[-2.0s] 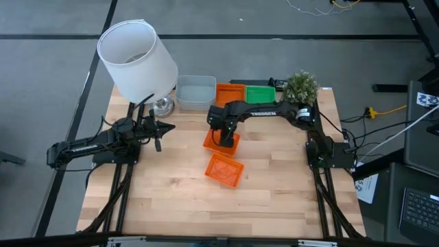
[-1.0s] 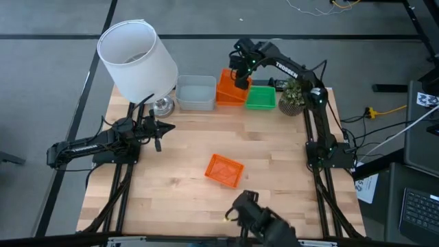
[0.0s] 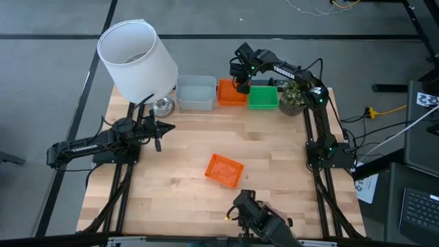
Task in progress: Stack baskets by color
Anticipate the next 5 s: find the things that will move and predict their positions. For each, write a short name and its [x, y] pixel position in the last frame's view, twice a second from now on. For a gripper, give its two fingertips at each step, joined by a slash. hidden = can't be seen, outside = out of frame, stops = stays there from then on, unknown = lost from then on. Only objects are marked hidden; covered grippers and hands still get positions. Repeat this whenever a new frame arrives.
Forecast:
orange plastic basket: [224, 170] [224, 170] [224, 170] [224, 170] [224, 170] [224, 170] [224, 170] [224, 170] [225, 168] [231, 155] [236, 142]
robot's right gripper: [236, 83]/[237, 81] [232, 82]/[233, 77] [231, 73]/[232, 68] [230, 74]/[231, 69] [232, 74]/[234, 69] [236, 115]/[236, 111] [233, 153]/[233, 149] [229, 161]/[229, 157] [226, 160]/[227, 155] [228, 161]/[229, 156] [233, 145]/[233, 145]

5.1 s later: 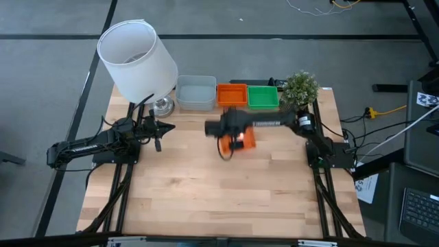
orange plastic basket: [237, 139] [239, 116] [240, 93] [238, 90] [235, 92] [232, 94] stops
robot's right gripper: [234, 132]/[234, 132] [241, 77]/[241, 77] [237, 78]/[237, 78] [234, 82]/[234, 81] [233, 85]/[233, 80] [245, 92]/[247, 88] [249, 114]/[250, 109] [259, 112]/[260, 108] [260, 110]/[261, 106] [259, 119]/[260, 115] [237, 145]/[237, 141]

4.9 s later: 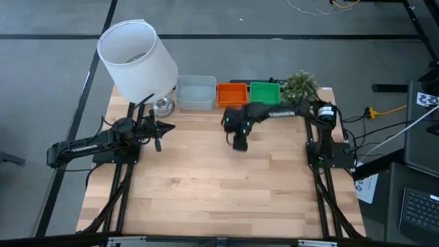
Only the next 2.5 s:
robot's right gripper: [237, 140]/[238, 136] [248, 150]/[248, 146] [262, 145]/[263, 141] [270, 139]/[269, 135] [282, 141]/[280, 136] [284, 140]/[282, 136]

